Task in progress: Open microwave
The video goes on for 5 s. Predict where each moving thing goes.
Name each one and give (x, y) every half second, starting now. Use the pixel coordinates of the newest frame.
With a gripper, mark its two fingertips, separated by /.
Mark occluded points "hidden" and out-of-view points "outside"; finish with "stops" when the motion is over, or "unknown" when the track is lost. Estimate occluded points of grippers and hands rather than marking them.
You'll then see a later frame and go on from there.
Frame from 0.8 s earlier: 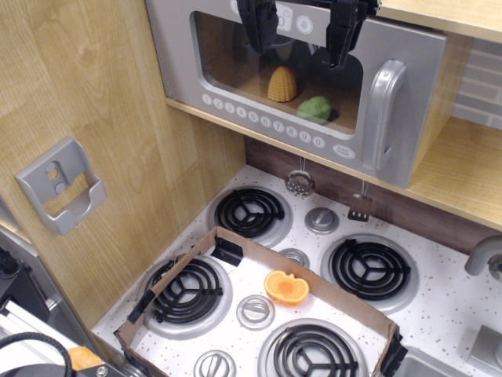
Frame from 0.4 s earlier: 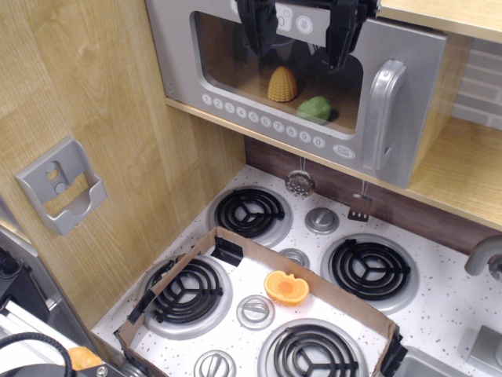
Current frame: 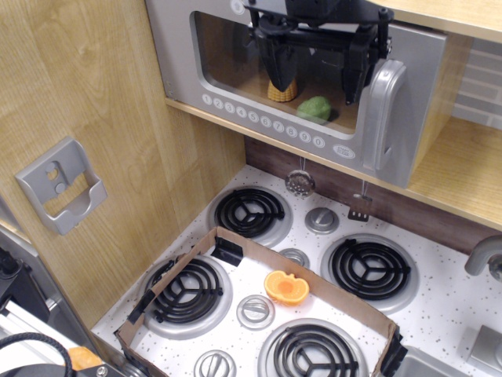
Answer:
grey microwave door: (291, 78) (291, 78) (291, 78) (291, 78) (289, 81) (285, 87) (281, 91) stops
black robot gripper: (282, 90)/(351, 104) (326, 107)/(393, 125) (346, 114)/(410, 134) (347, 113)/(393, 128) (350, 122)/(379, 131) (332, 135)/(365, 145) (300, 138)/(358, 156) (294, 190)/(372, 207) (384, 197)/(460, 219) (470, 187)/(500, 214) (459, 170)/(489, 207)

